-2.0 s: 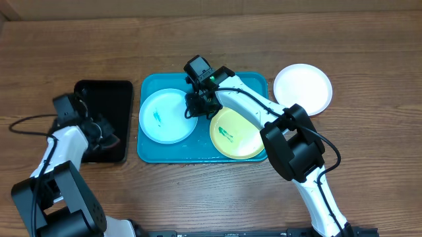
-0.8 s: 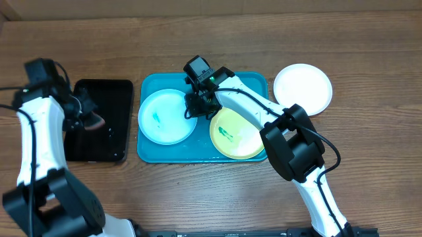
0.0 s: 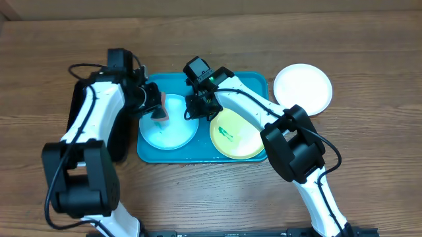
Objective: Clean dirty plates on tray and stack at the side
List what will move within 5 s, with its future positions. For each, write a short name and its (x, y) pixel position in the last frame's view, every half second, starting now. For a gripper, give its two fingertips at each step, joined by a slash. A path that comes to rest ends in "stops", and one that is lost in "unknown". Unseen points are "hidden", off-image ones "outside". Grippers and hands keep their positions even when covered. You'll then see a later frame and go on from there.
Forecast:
pink and green sponge: (160, 109) (163, 118) (157, 126) (159, 127) (160, 132) (141, 124) (116, 118) (104, 119) (96, 120) stops
light blue plate: (169, 122) (169, 122) (168, 122) (167, 122) (167, 124) (166, 125) (172, 124) (174, 108) (175, 89) (184, 86) (261, 70)
robot's left gripper: (158, 106)/(158, 106) (163, 117)/(163, 117) (145, 124)/(146, 124) (161, 115)/(161, 115) (159, 128)/(159, 128) (130, 125)/(130, 125) (115, 103)/(115, 103) (90, 118)/(90, 118) (93, 117)/(93, 116) stops
robot's right gripper: (198, 114)/(198, 114) (197, 113)/(198, 113) (198, 113)/(198, 113) (196, 113)/(196, 113) (196, 114)/(196, 114) (194, 115)/(194, 115) (199, 115)/(199, 115) (206, 75)/(206, 75) (192, 70)/(192, 70) (207, 66)/(207, 66) (306, 65)/(306, 65)

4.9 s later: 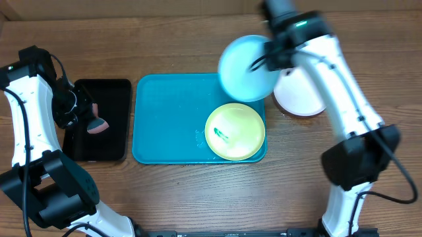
pink and green sponge: (96, 120) (96, 120) (96, 120) (96, 120) (97, 120) (97, 120) (97, 120) (97, 120) (97, 120) (97, 120) (109, 113)
light blue plate: (249, 68) (310, 75) (306, 82) (303, 89) stops
yellow plate: (235, 132) (235, 132) (235, 132) (235, 132) (235, 132) (235, 132) (235, 132) (235, 132) (232, 132) (226, 132) (207, 128)
robot's left gripper: (93, 116)/(94, 116) (93, 116)/(93, 116) (93, 116)/(93, 116) (93, 116)/(93, 116) (94, 115)/(94, 115) (94, 115)/(94, 115) (94, 115)/(94, 115) (94, 115)/(94, 115) (94, 115)/(94, 115) (94, 116)/(95, 115) (108, 109)/(109, 109)
robot's right gripper: (287, 62)/(287, 62) (342, 83)/(342, 83) (312, 87)/(322, 91) (249, 105)/(263, 100) (240, 113)/(253, 107) (247, 127)/(258, 123) (246, 109)/(259, 105) (252, 117)/(263, 113) (252, 132)/(262, 129) (246, 139)/(256, 138) (234, 126)/(235, 127)

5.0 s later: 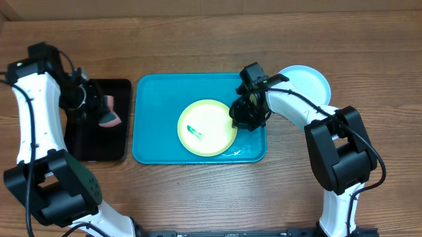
pink and green sponge: (109, 113) (113, 117) (117, 131) (112, 135) (119, 122) (132, 111) (143, 117) (153, 124) (163, 125) (171, 125) (180, 124)
yellow plate: (207, 128) (192, 124) (188, 124) stops
robot's left gripper: (108, 109)/(109, 109) (109, 109)/(109, 109) (112, 124)/(112, 124) (110, 132)/(110, 132) (95, 105)/(95, 105) (151, 117)/(152, 117) (155, 120)/(155, 120) (155, 121)/(155, 121) (161, 113)/(161, 113) (178, 113)/(178, 113) (180, 119)/(180, 119)
robot's right gripper: (234, 126)/(235, 127) (220, 123)/(221, 123) (215, 122)/(219, 122) (216, 121)/(220, 121) (213, 119)/(220, 119) (204, 113)/(222, 109) (201, 103)/(216, 93) (204, 104)/(210, 100) (212, 114)/(213, 114) stops

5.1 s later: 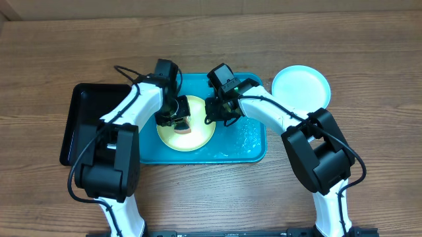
pink and green sponge: (182, 124) (177, 125) (180, 123) (155, 108) (121, 115) (108, 133) (104, 133) stops
yellow plate: (186, 123) (186, 123) (185, 123) (185, 123) (185, 123) (186, 123) (190, 116) (202, 90) (231, 78) (261, 67) (284, 71)
robot's left gripper: (178, 120)/(179, 120) (163, 119)/(163, 119) (179, 116)/(179, 116) (149, 108)/(150, 108) (118, 103)/(118, 103) (99, 131)/(106, 126) (85, 113)/(92, 107) (78, 116)/(103, 94) stops
robot's right gripper: (213, 114)/(214, 114) (213, 114)/(214, 114) (213, 114)/(214, 114) (214, 115)/(214, 115) (213, 116)/(214, 116) (213, 116)/(214, 116) (217, 104)/(217, 104) (230, 76)/(230, 76) (230, 66)/(230, 66) (269, 57)/(270, 57) (342, 69)/(342, 69)

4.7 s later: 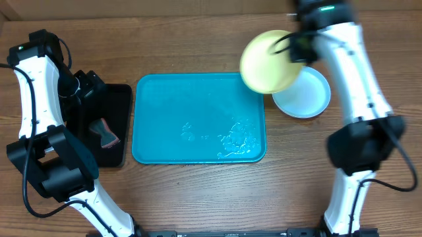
yellow plate: (272, 62) (293, 76) (303, 87) (300, 91) stops
robot's right gripper: (309, 59)/(309, 59) (340, 80)/(340, 80) (324, 91)/(344, 99) (320, 89)/(355, 98) (316, 131)/(358, 128) (316, 163)/(356, 152) (311, 164)/(349, 155) (304, 170)/(342, 154) (290, 154)/(323, 140) (295, 140)/(330, 128) (298, 135)/(333, 129)

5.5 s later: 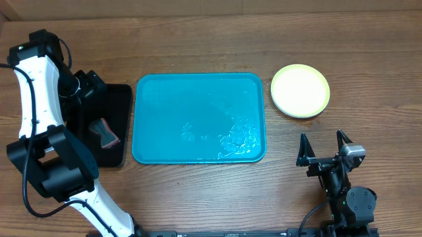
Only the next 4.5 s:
robot's left gripper: (79, 115)/(104, 93) (79, 115)/(104, 93) (79, 115)/(104, 93) (79, 115)/(104, 93) (79, 103)/(108, 82) (129, 82)/(167, 80) (113, 101)/(152, 99) (99, 141)/(136, 134) (99, 137)/(136, 131) (98, 141)/(133, 134)

